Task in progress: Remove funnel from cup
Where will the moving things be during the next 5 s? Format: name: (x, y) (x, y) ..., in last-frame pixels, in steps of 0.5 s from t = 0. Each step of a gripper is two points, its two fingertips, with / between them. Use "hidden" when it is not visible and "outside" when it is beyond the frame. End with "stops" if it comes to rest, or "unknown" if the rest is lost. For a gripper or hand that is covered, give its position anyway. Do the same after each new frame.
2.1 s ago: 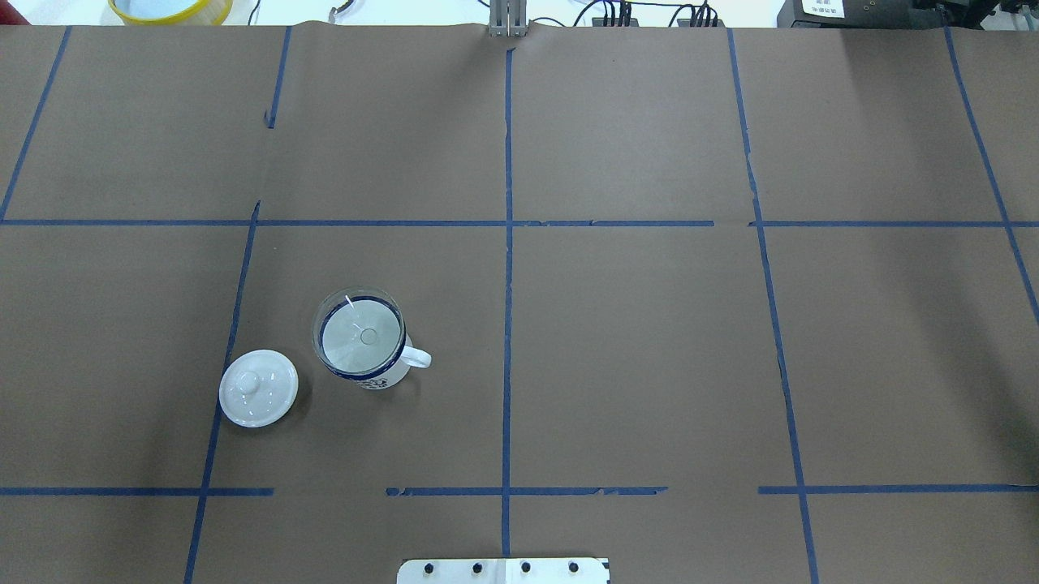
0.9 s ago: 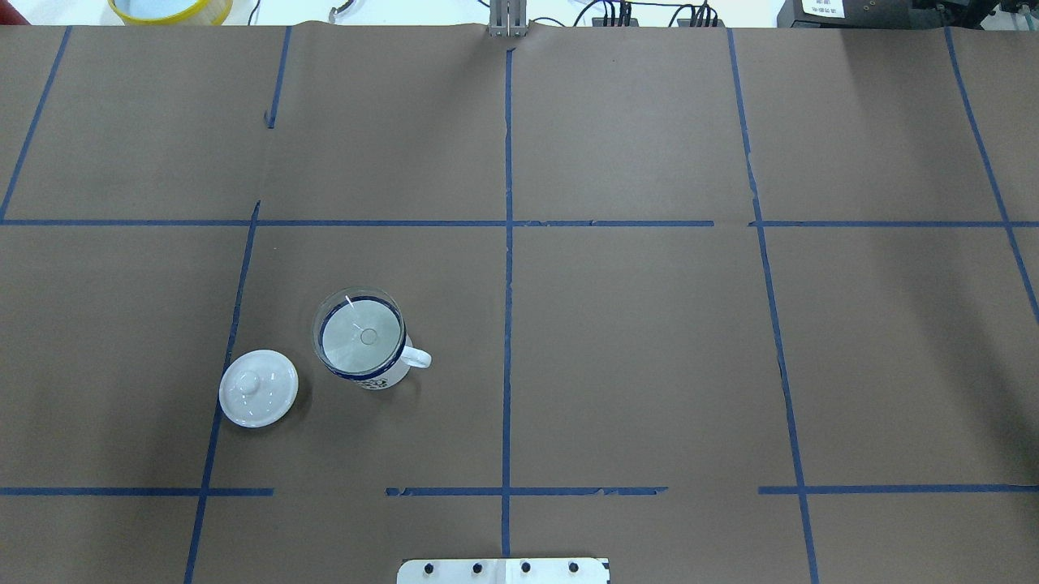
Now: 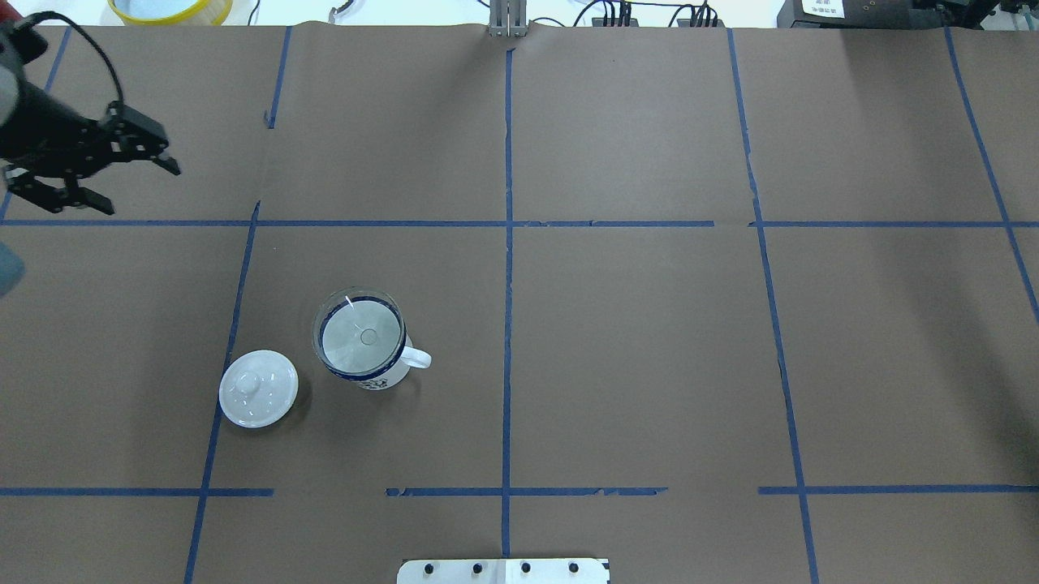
clear glass funnel: (360, 336) (360, 336) (360, 336) (360, 336) (360, 336) (356, 334) (352, 280) (348, 216) (344, 152) (336, 158) (332, 169)
robot's left gripper: (111, 206)/(174, 171) (285, 247)/(340, 200) (352, 297)/(400, 249) (362, 316)/(405, 272) (372, 314)/(400, 286) (384, 297)/(386, 295) (367, 235)/(370, 233) (376, 137)/(378, 135) (357, 116)/(358, 114) (342, 122)/(342, 120) (341, 128)/(343, 120)

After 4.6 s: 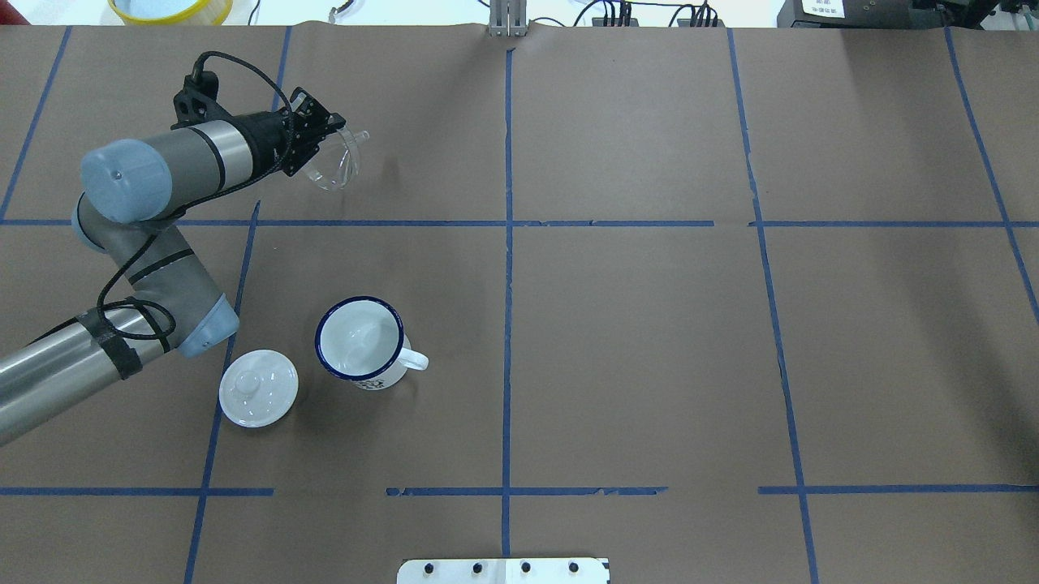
white round lid with knob: (258, 388) (258, 388) (258, 388) (258, 388) (258, 388) (258, 388) (258, 388) (256, 391) (255, 378) (212, 328) (265, 308)
robot's left gripper: (341, 122)/(342, 120) (340, 131)/(344, 117) (321, 175)/(345, 127) (271, 220)/(317, 181) (206, 327)/(263, 291) (221, 402)/(274, 363) (223, 405)/(273, 369) (233, 400)/(266, 376) (236, 381)/(257, 364) (184, 332)/(208, 313) (270, 310)/(294, 292)

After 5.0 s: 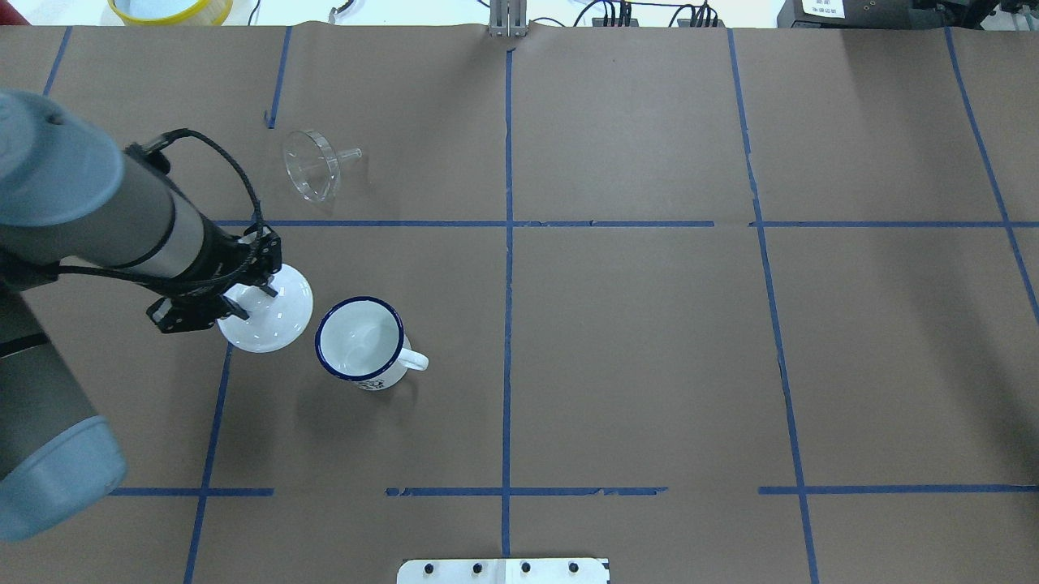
white round lid with knob: (265, 308) (336, 328) (351, 337) stops
robot's left gripper: (270, 310)/(294, 292) (324, 324)/(346, 307) (338, 342)/(360, 325) (341, 342)/(363, 326) (341, 341)/(363, 325) (342, 340)/(365, 324) (339, 342)/(366, 322) (318, 344)/(378, 304) (189, 242)/(265, 224) outside/(9, 165) outside

